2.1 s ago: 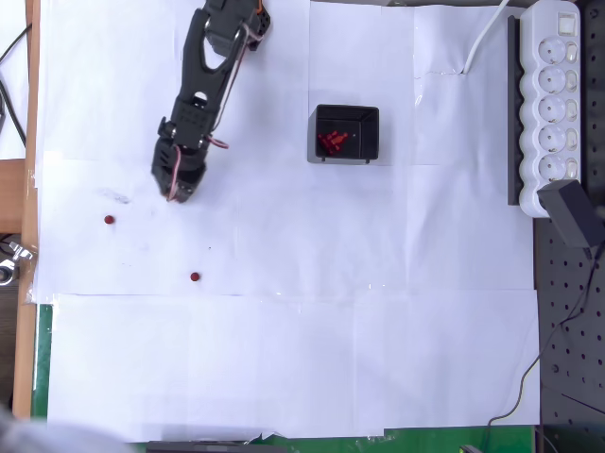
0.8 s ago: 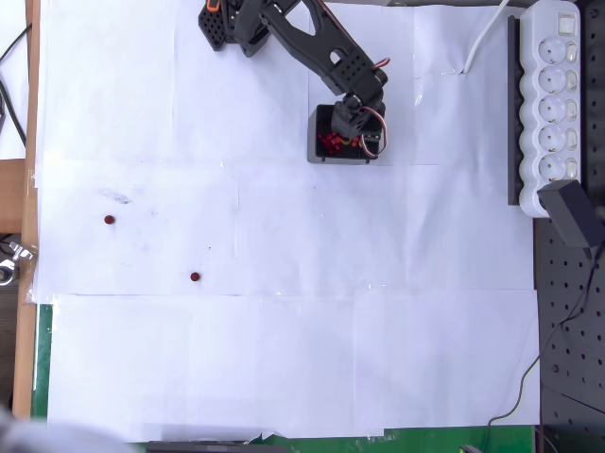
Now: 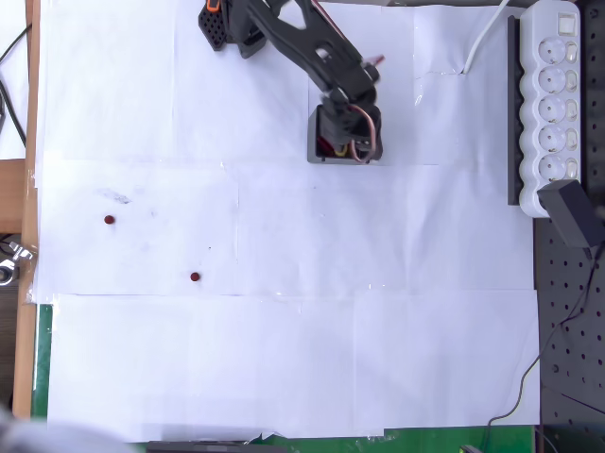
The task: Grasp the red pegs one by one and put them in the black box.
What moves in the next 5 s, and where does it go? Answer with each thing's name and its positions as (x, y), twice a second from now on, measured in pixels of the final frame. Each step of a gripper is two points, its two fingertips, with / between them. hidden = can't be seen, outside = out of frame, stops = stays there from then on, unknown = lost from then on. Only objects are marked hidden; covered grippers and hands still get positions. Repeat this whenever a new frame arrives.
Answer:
red peg: (109, 220) (109, 220) (109, 220) (109, 220) (109, 221) (109, 223) (109, 223) (108, 220) (108, 218) (209, 167) (320, 143)
black robot gripper: (340, 153)/(366, 148) (211, 164)/(242, 173) (147, 169)/(175, 186) (120, 197)/(146, 216) (106, 213)/(132, 232) (101, 220)/(126, 238) (101, 219)/(126, 237) (102, 217)/(120, 230) (102, 215)/(113, 224) (202, 166)/(216, 172) (313, 142)/(328, 142)

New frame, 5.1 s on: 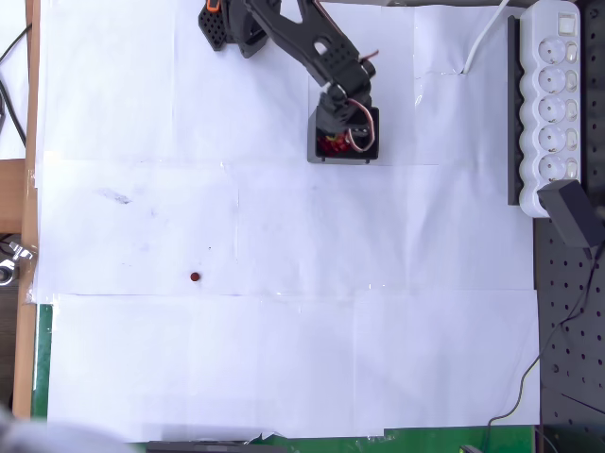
red peg: (195, 277) (195, 277) (195, 277) (195, 277) (195, 277) (195, 277) (195, 277) (193, 276) (217, 239) (295, 157) hidden
black robot gripper: (332, 139)/(347, 138) (335, 146)/(358, 145) (261, 176)/(289, 179) (202, 217)/(230, 224) (193, 247)/(220, 254) (188, 268)/(216, 275) (186, 275)/(208, 280) (185, 276)/(200, 279) (209, 239)/(225, 243) (287, 158)/(303, 158) (306, 141)/(325, 141)

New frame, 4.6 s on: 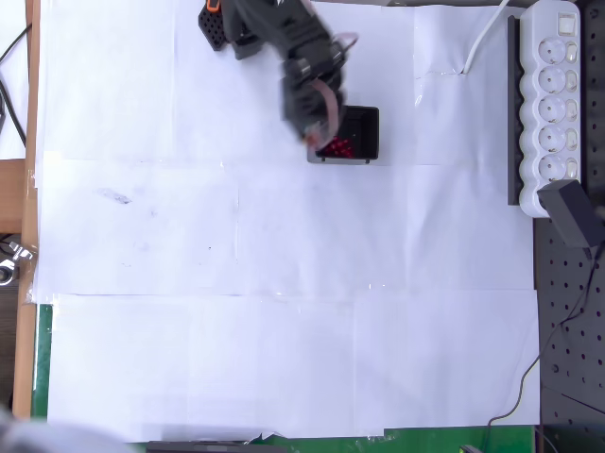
red peg: (313, 139) hidden hidden hidden (336, 135) stops
black robot gripper: (305, 141)/(320, 139) (306, 142)/(327, 142) (306, 143)/(333, 145) (290, 139)/(317, 143) (226, 121)/(236, 122) (228, 112)/(237, 114) (229, 107)/(238, 109) stops

